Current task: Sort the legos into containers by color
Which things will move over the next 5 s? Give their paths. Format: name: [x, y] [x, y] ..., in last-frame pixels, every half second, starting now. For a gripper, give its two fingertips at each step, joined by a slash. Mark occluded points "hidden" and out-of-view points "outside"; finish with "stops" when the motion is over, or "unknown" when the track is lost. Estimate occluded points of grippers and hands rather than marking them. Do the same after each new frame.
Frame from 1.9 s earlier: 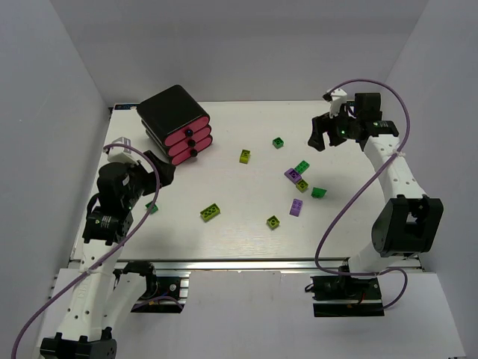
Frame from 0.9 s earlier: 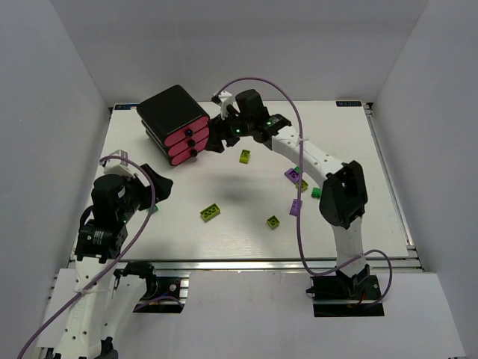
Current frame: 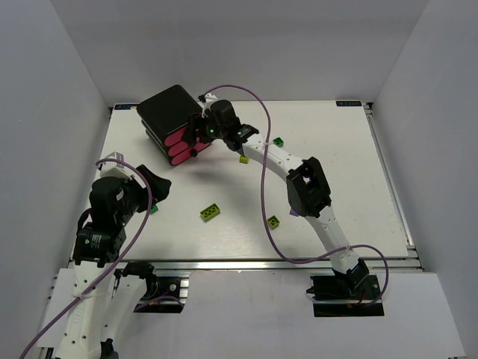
pink drawer with black knob: [185, 129] [185, 128] [187, 131] [192, 137] [194, 139] [195, 140] stops
robot's left gripper: [149, 191]/[169, 181] [149, 191]/[169, 181] [148, 191]/[168, 181] [145, 194]/[165, 182] [144, 199]/[163, 184] [143, 217]/[162, 203] [147, 219]/[165, 208] [148, 209]/[160, 202] [153, 198]/[160, 193] [166, 157]/[174, 153] [185, 144]/[192, 140]
robot's right gripper: [183, 138]/[196, 135] [184, 134]/[194, 132] [187, 135]/[193, 134] [201, 152]/[207, 150] [202, 159]/[217, 150] [221, 183]/[229, 167] [241, 176]/[248, 159] [252, 176]/[259, 159] [255, 175]/[262, 159] [257, 176]/[265, 159] [265, 170]/[278, 154]

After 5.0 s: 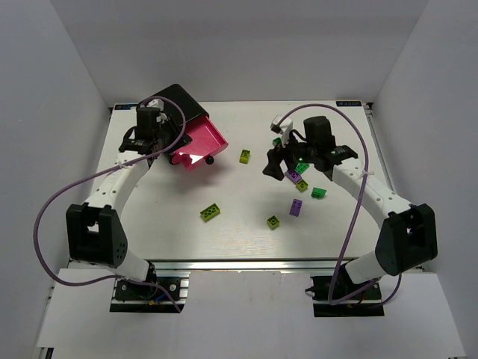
green sloped brick: [319, 193] [319, 193] [319, 193] [319, 193] hidden [278, 145] [236, 141] [199, 145] [190, 155] stops
robot's left gripper: [184, 143]/[191, 139] [187, 141]/[201, 135] [180, 137]/[192, 132] [168, 172]/[184, 164] [167, 175]/[182, 166] [167, 179]/[182, 169] [166, 183]/[181, 173] [164, 187]/[178, 177] [164, 190]/[178, 179] [172, 187]/[179, 182] [173, 187]/[184, 179]
robot's right gripper: [263, 171]/[275, 155] [278, 165]/[295, 155] [301, 172]/[310, 156] [311, 191]/[316, 174] [314, 199]/[317, 190] [302, 171]/[303, 166] [219, 147]/[221, 142] [193, 139]/[195, 134] [194, 138]/[202, 128] [268, 120]/[283, 111] [308, 164]/[306, 147]

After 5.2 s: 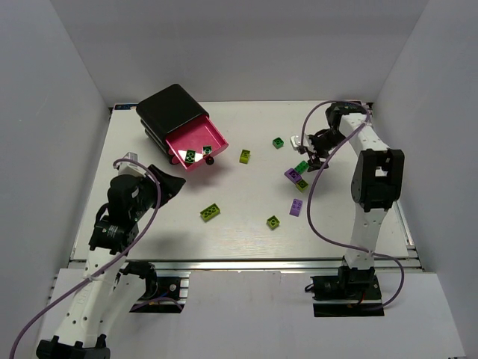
long green brick: [302, 168] [302, 168] [302, 168] [295, 161] [262, 139] [208, 129] [192, 134] [193, 142] [193, 147] stops
robot's right gripper: [308, 171]/[301, 155] [305, 173]/[297, 159] [307, 174]/[300, 163] [304, 168]/[300, 161] [256, 137]/[256, 129] [204, 128]/[204, 120] [194, 140]/[195, 122] [236, 107]/[238, 104] [267, 138]/[282, 128] [274, 149]/[287, 141] [271, 148]/[277, 144]

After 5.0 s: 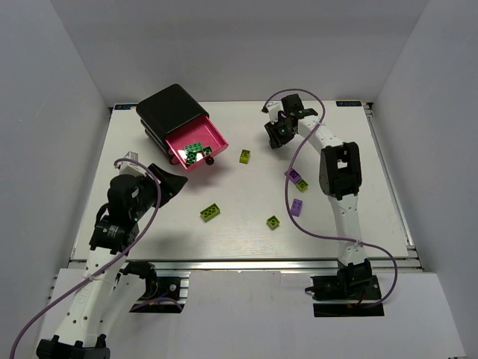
pink drawer with black knob: [196, 142] [196, 142] [196, 142] [196, 142] [196, 142] [194, 140] [191, 138] [187, 132] [182, 125] stops
long green brick: [193, 147] [193, 147] [193, 147] [193, 147] [193, 147] hidden hidden [181, 135] hidden hidden hidden
small green square brick: [275, 142] [241, 144] [205, 143] [215, 144] [215, 144] hidden hidden hidden hidden hidden hidden
robot's left gripper: [174, 186]/[186, 178] [175, 189]/[186, 180] [175, 189]/[186, 180] [189, 178]/[189, 178] [208, 179]/[208, 179] [196, 169]/[198, 169] [192, 161]/[201, 162] [185, 150]/[201, 152] [177, 134]/[195, 135] [173, 129]/[191, 128] [178, 137]/[189, 134]
robot's right gripper: [273, 147]/[278, 143] [235, 113]/[240, 106] [203, 137]/[208, 128] [212, 128]/[214, 125] [262, 110]/[262, 110] [268, 116]/[268, 116] [271, 115]/[271, 115] [272, 118]/[272, 118] [274, 120]/[274, 120] stops

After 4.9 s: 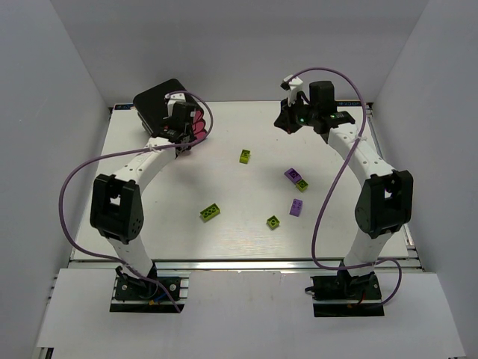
pink drawer with black knob: [183, 133] [183, 133] [183, 133] [183, 133] [187, 138] [190, 142] stops
chunky purple brick: [293, 176] [293, 176] [293, 176] [293, 176] [293, 176] [293, 176] [293, 176] [293, 176] [289, 173] [222, 136] [192, 134]
robot's left gripper: [180, 135]/[185, 134] [178, 141]/[191, 137] [180, 139]/[192, 136] [182, 138]/[189, 136] [187, 149]/[195, 147] [192, 158]/[209, 153] [189, 158]/[209, 153] [173, 183]/[194, 174] [172, 193]/[192, 183] [170, 200]/[189, 189] [167, 207]/[185, 195]
robot's right gripper: [275, 123]/[275, 123] [275, 123]/[275, 123] [279, 121]/[279, 121] [282, 119]/[282, 119] [282, 120]/[282, 120] [276, 131]/[286, 123] [287, 160]/[298, 149] [289, 180]/[299, 168] [288, 178]/[293, 173] [221, 135]/[222, 126] [191, 134]/[193, 126]

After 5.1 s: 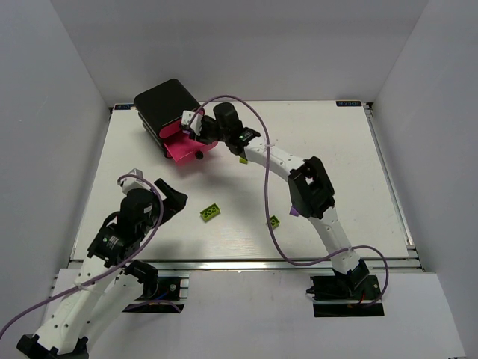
chunky purple brick: [190, 135] [198, 147] [199, 147] [199, 147] [199, 147] [199, 147] [199, 147] [199, 147] [199, 147] [199, 147] hidden
flat purple brick: [297, 207] [297, 207] [297, 207] [297, 207] [297, 207] [297, 207] hidden hidden [188, 149] [188, 150] hidden
robot's left gripper: [167, 208]/[185, 196] [175, 203]/[192, 194] [225, 190]/[237, 189] [270, 205]/[288, 209] [287, 204]/[306, 210] [294, 205]/[301, 207] [259, 174]/[268, 176] [193, 134]/[201, 134] [179, 138]/[189, 138] [189, 137]/[189, 137] [205, 166]/[205, 166]
robot's right gripper: [191, 134]/[193, 126] [194, 139]/[198, 123] [262, 159]/[265, 143] [316, 154]/[333, 151] [338, 145]/[350, 147] [337, 144]/[349, 147] [331, 156]/[340, 156] [314, 164]/[315, 164] [302, 167]/[306, 164] [291, 168]/[293, 165] [287, 166]/[287, 166]

